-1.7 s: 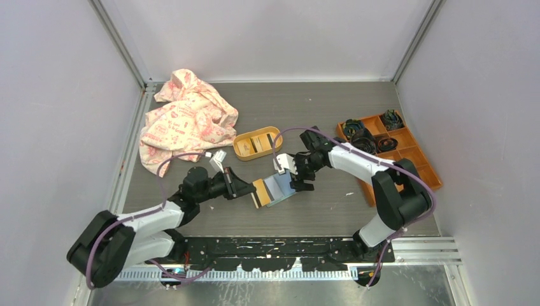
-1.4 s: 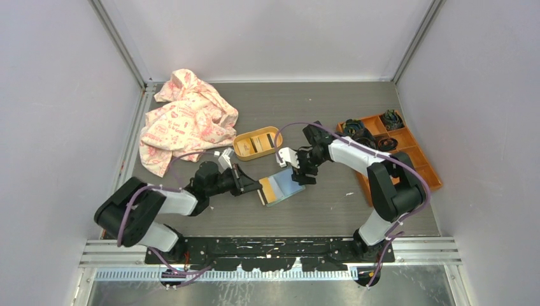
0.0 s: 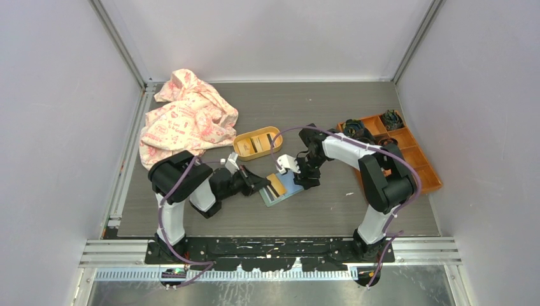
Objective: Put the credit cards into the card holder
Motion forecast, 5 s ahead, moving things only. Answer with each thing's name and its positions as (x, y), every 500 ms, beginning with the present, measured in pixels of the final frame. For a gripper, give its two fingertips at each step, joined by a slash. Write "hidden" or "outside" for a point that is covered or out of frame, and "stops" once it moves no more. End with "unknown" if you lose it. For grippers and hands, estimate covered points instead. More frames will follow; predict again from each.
orange credit card: (275, 186) (277, 187) (280, 186) (282, 186) (286, 185) (288, 184) stops
robot's left gripper: (270, 182)/(270, 181) (272, 184)/(272, 183) (274, 183)/(275, 183) (277, 181)/(278, 180) stops
robot's right gripper: (305, 189)/(301, 176) (304, 188)/(300, 177) (303, 188)/(299, 177) (303, 188)/(299, 178) (304, 188)/(300, 178) (303, 188)/(299, 176) (287, 188)/(286, 187) (275, 191)/(275, 191) (279, 184)/(279, 184) (287, 182)/(287, 182) (288, 180)/(287, 176)

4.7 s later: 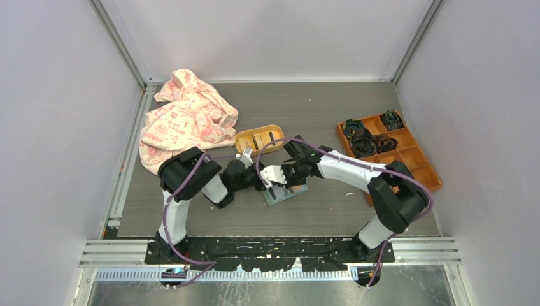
robot's left gripper: (282, 179)/(284, 177) (274, 178)/(276, 176) (240, 165)/(255, 166) (242, 187)/(253, 186) (248, 190)/(257, 189) (254, 191)/(260, 189) (258, 191)/(262, 190) (264, 189)/(266, 189) (267, 189)/(269, 188) (272, 189)/(274, 189) (277, 188)/(279, 187)
robot's right gripper: (287, 182)/(287, 182) (287, 175)/(288, 171) (287, 175)/(291, 172) (291, 178)/(297, 176) (291, 179)/(297, 178) (290, 179)/(294, 179) (287, 176)/(290, 177) (284, 174)/(286, 175) (290, 178)/(293, 178) stops

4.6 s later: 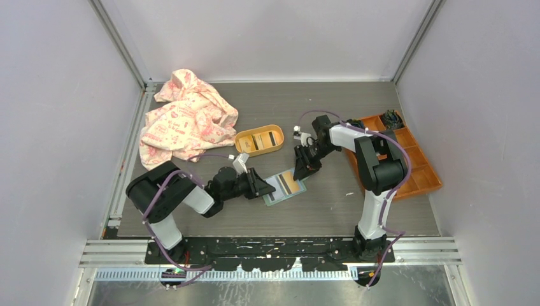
robot's left gripper: (273, 189)/(275, 188) (277, 188)/(279, 188) (277, 189)/(279, 188) (279, 188)/(280, 188) (279, 188)/(280, 188) (279, 188)/(281, 187) (271, 187)/(274, 187) (268, 189)/(269, 189) (270, 188)/(271, 188) (268, 188)/(271, 187) (258, 185)/(262, 185)
robot's right gripper: (294, 179)/(298, 179) (293, 178)/(296, 178) (292, 181)/(295, 181) (289, 181)/(292, 181) (287, 178)/(289, 179) (285, 179)/(286, 180) (281, 179)/(284, 181) (280, 182)/(282, 182) (288, 176)/(289, 176) (282, 182)/(287, 180) (275, 187)/(280, 184)

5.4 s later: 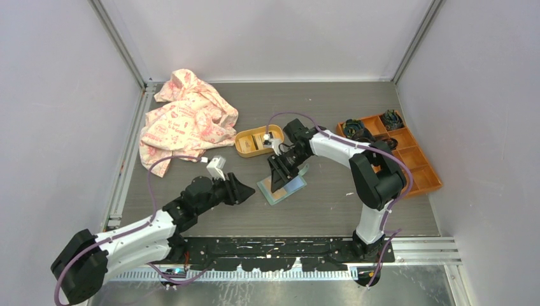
robot's left gripper: (248, 189)/(254, 189) (243, 192)/(250, 192) (242, 192)/(250, 193) (242, 193)/(250, 194) (241, 193)/(249, 194) (232, 179)/(241, 177) (225, 160)/(233, 156) (231, 151)/(236, 147) (234, 149)/(238, 146) stops
robot's right gripper: (272, 191)/(277, 188) (274, 191)/(279, 187) (274, 191)/(279, 187) (275, 192)/(279, 187) (275, 192)/(279, 187) (274, 171)/(278, 164) (257, 127)/(270, 120) (244, 141)/(254, 137) (248, 142)/(257, 139) (245, 142)/(253, 141) (245, 139)/(250, 141)

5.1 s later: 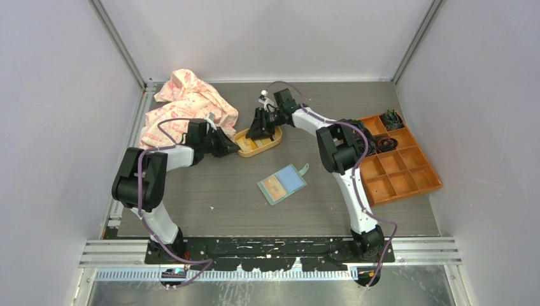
yellow oval tray: (257, 140) (262, 145) (263, 145) (266, 144) (266, 143) (270, 140) (276, 136) (281, 134) stops
robot's right gripper: (245, 138)/(249, 140) (238, 142)/(241, 143) (246, 147)/(253, 147) (243, 152)/(252, 149) (247, 151)/(254, 149) (253, 146)/(257, 145) (262, 142)/(265, 142) (269, 138)/(272, 138) (274, 135)/(277, 135) stops

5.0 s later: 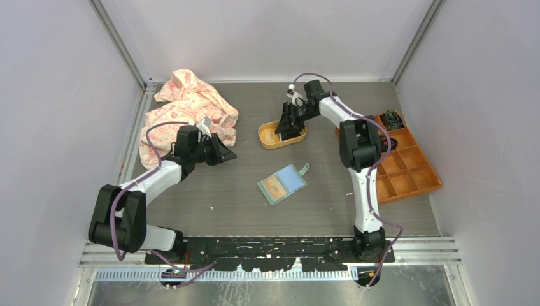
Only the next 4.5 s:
robot's left gripper: (234, 157)/(236, 156) (236, 157)/(240, 155) (250, 142)/(255, 139) stops
robot's right gripper: (275, 133)/(280, 135) (275, 132)/(283, 132) (267, 132)/(274, 133) (264, 132)/(267, 135) (263, 133)/(266, 135) (263, 134)/(265, 136) (257, 138)/(259, 140) (261, 139)/(263, 140) stops

